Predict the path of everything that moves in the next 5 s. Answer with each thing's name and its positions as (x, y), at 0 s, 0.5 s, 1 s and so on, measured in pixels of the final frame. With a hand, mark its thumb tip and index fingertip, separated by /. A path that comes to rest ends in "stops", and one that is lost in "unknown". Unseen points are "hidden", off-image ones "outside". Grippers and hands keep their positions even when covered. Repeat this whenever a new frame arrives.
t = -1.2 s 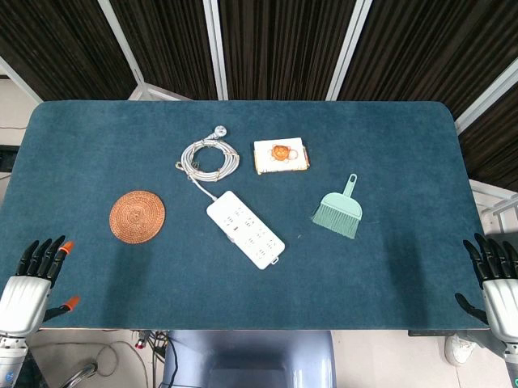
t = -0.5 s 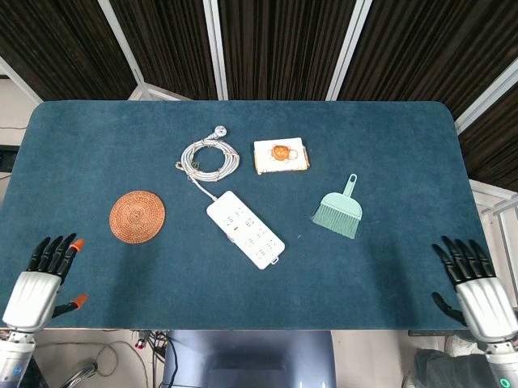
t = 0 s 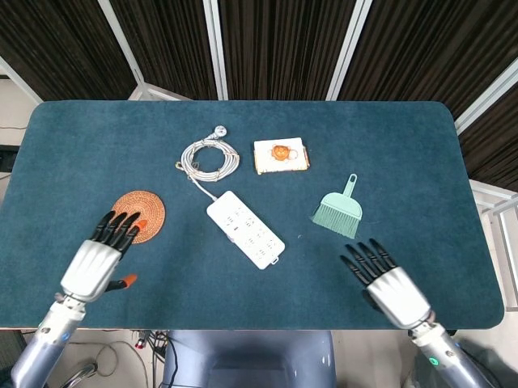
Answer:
left robot hand: (135, 276)/(146, 221) (185, 262)/(206, 209) (207, 260)/(234, 211) (219, 264)/(248, 219) (224, 266)/(254, 223) (226, 264)/(254, 223) (228, 255)/(252, 219) (230, 249)/(250, 217) (232, 245)/(248, 220) stops
right robot hand: (363, 292)/(341, 256) (312, 293)/(286, 262) (291, 285)/(267, 259) (285, 284)/(259, 257) (281, 280)/(256, 252) (282, 281)/(257, 254) (284, 284)/(259, 257) stops

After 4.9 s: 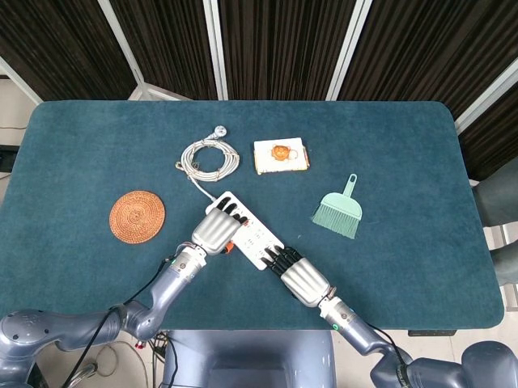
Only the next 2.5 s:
left robot hand: (232, 244)/(247, 221) (235, 242)/(249, 220) (239, 243)/(254, 220) (245, 237)/(261, 211) (231, 230)/(246, 200) (192, 238)/(204, 202)
right robot hand: (286, 285)/(261, 258) (286, 286)/(261, 259) (285, 286)/(261, 259) (284, 288)/(260, 261) (295, 281)/(272, 253) (324, 260)/(304, 226)

